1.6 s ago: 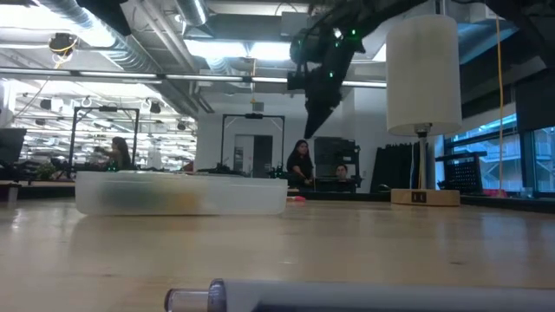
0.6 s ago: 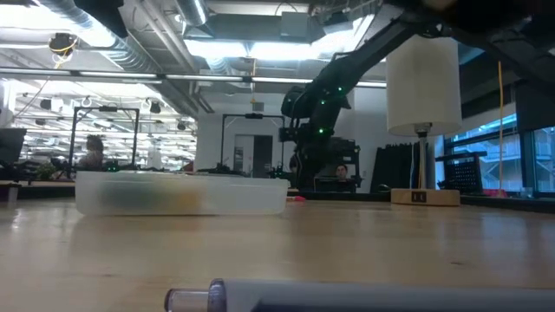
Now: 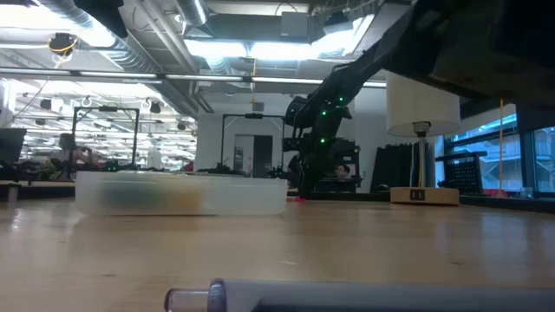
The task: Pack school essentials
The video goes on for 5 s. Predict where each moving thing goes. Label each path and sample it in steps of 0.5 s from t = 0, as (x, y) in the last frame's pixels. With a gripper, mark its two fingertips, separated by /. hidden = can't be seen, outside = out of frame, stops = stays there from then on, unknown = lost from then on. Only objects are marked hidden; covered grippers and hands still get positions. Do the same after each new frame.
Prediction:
orange pencil with pink eraser: (262, 198) (262, 198) (262, 198) (262, 198) (257, 189) (245, 166) (221, 139) (199, 134) (201, 158) (201, 173) (202, 178)
robot's left gripper: (125, 37)/(121, 8) (125, 37)/(121, 8) (125, 37)/(121, 8) (125, 37)/(121, 8) (125, 37)/(121, 8) (130, 36)/(128, 10) (126, 38)/(123, 15) (118, 31)/(105, 3) stops
robot's right gripper: (301, 198)/(300, 196) (300, 201)/(298, 200) (302, 206)/(301, 206) (300, 206)/(300, 206) (300, 192)/(300, 192) (289, 166)/(289, 166) (275, 138)/(274, 138) (251, 138)/(250, 139) (249, 152)/(248, 152) (254, 171)/(254, 170) (255, 171)/(253, 170)

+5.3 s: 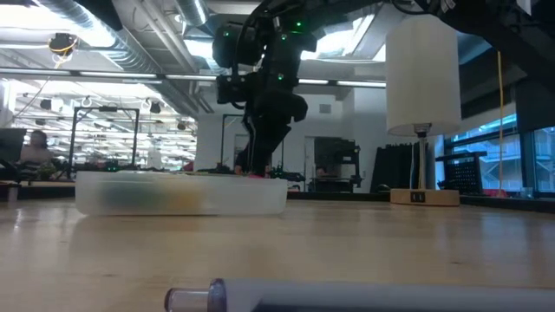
purple retractable pen: (408, 299) (408, 299) (408, 299) (408, 299) (408, 299) (408, 299) (408, 299) (408, 299) (408, 298) (396, 281) (320, 223)
robot's left gripper: (120, 29)/(107, 3) (120, 29)/(107, 3) (120, 29)/(107, 3) (120, 4)/outside outside outside outside outside outside outside outside
robot's right gripper: (254, 170)/(251, 170) (250, 182)/(247, 183) (277, 115)/(271, 119) (335, 10)/(317, 30) outside (271, 160)/(257, 169) (246, 282)/(244, 251) outside/(260, 309) outside/(259, 310) outside/(256, 310) (205, 173)/(208, 173)

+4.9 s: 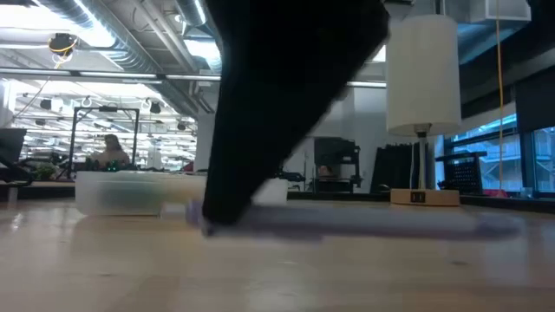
purple retractable pen: (342, 222) (232, 230) (232, 230) (232, 230) (232, 230) (230, 228) (231, 225) (229, 223) (225, 207) (219, 192) (210, 146)
robot's right gripper: (215, 209)/(219, 206) (189, 117)/(189, 118) (196, 123)/(201, 132) (195, 190)/(211, 193) (191, 245)/(210, 235) (197, 250)/(207, 243) (194, 248)/(199, 245) (190, 237)/(195, 235) (187, 210)/(191, 209) (188, 205)/(191, 205) (182, 115)/(185, 118)

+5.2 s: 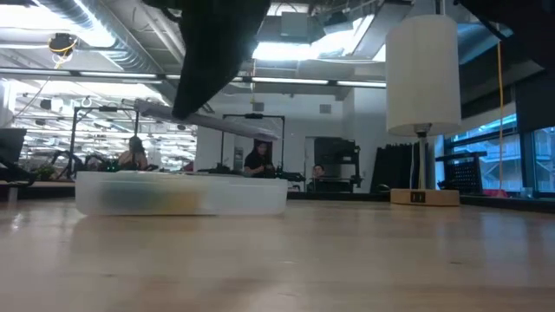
purple retractable pen: (205, 120) (195, 138) (185, 155) (177, 171) (182, 188) (180, 207) stops
robot's left gripper: outside outside outside outside outside outside outside outside outside outside (176, 5)/outside
robot's right gripper: (179, 115)/(181, 117) (159, 128)/(160, 129) (147, 141)/(150, 141) (156, 166)/(158, 165) (159, 169)/(162, 169) (170, 156)/(172, 157) (270, 61)/(270, 66) (360, 4)/(358, 11) (440, 6)/(440, 11) outside outside

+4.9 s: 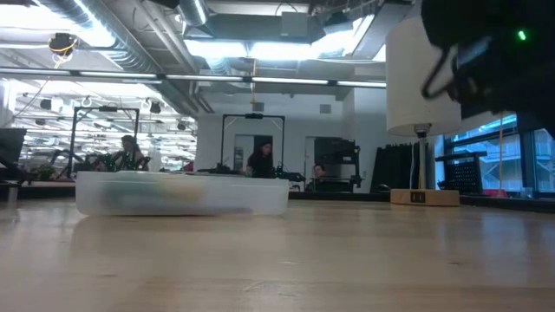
pink sticky note pad: hidden hidden (546, 227) (518, 228) (507, 228) stops
robot's left gripper: (176, 5)/outside (176, 5)/outside (187, 17)/outside stops
robot's right gripper: outside outside outside (475, 211)/(483, 215) (430, 127)/(435, 133) (429, 120)/(434, 127) (438, 120)/(440, 129) (479, 163)/(488, 176) (517, 188)/(511, 203) (516, 197)/(504, 202) (524, 222)/(506, 220)

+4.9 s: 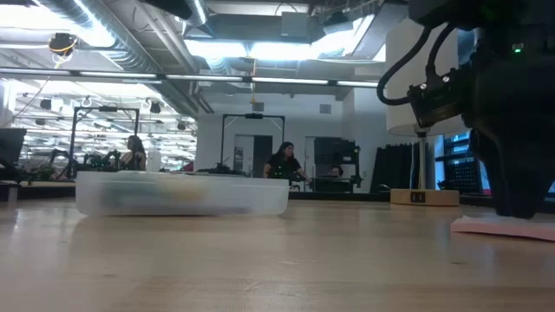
pink sticky note pad: (507, 228) (510, 228) (512, 228) (513, 224) (504, 216) (460, 193) (322, 102) (256, 120) (250, 146) (247, 161) (247, 161)
robot's left gripper: (188, 16)/outside (188, 16)/outside (188, 16)/outside (188, 16)/outside (188, 16)/outside (188, 16)/outside (189, 16)/outside (187, 23)/outside (192, 44)/(178, 20) (191, 54)/(179, 37) (191, 53)/(179, 36)
robot's right gripper: (522, 218)/(506, 216) (522, 239)/(502, 230) (537, 247)/(505, 232) (533, 257)/(507, 238) (521, 254)/(500, 238) (461, 213)/(444, 205) (315, 108)/(310, 116) (247, 125)/(246, 124) (241, 173)/(240, 162) stops

